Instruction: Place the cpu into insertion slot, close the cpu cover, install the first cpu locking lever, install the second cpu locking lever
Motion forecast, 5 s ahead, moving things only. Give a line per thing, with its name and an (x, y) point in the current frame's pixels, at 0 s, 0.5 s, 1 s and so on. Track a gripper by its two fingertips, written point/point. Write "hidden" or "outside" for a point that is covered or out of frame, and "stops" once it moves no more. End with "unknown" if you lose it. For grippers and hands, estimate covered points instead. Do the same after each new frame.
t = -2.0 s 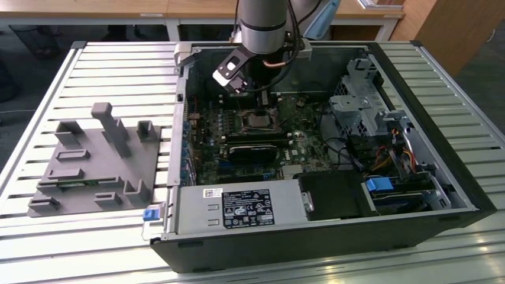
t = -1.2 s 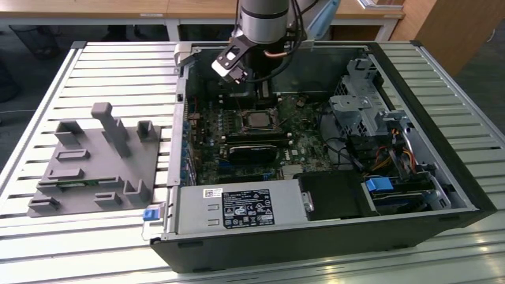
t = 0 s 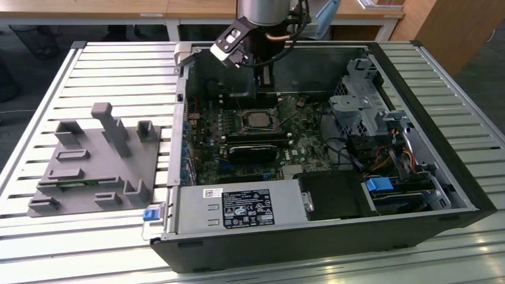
gripper: (262, 100)/(262, 100) (262, 103)/(262, 103) (266, 103)/(266, 103) (274, 103)/(274, 103) (279, 103)/(279, 102) (282, 102)/(282, 102) (285, 101)/(285, 101) (289, 101)/(288, 101) (290, 101)/(290, 101) stops

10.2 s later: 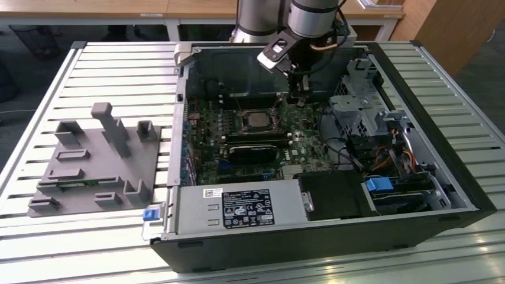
metal CPU locking lever: (282, 117) (279, 116) (277, 115) (274, 114) (273, 114) (272, 114) (270, 114) stops
gripper: (293, 105)/(293, 105) (289, 105)/(289, 105) (283, 105)/(283, 105) (279, 106)/(279, 106) (277, 107)/(277, 107) (276, 108)/(276, 108) (273, 109)/(272, 108) (269, 109)/(269, 109) (267, 109)/(267, 109) stops

